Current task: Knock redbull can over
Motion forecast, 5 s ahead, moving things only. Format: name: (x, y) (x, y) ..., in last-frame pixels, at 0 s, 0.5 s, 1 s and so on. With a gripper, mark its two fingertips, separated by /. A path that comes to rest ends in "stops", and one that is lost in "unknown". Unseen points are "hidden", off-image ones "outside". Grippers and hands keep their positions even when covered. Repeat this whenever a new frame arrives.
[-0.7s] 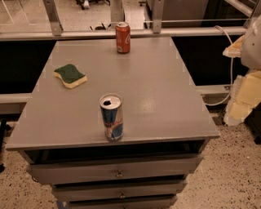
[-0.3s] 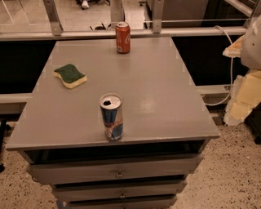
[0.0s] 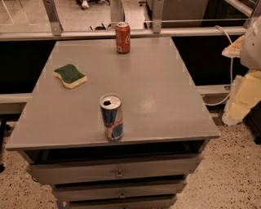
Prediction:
blue and silver Red Bull can: (112, 117) (112, 117) (112, 117) (112, 117) (112, 117) (112, 117) (112, 117) (112, 117) (113, 112) (116, 102) (119, 97)
robot gripper: (226, 123)/(223, 53) (205, 128)/(206, 65) (181, 132)/(186, 73) (155, 136)/(165, 79) (129, 139)/(143, 85) (126, 139)/(141, 84) (116, 140)/(133, 86) (103, 138)/(124, 87) (103, 125)/(125, 78) (107, 108)/(134, 65) (114, 98)/(148, 59)

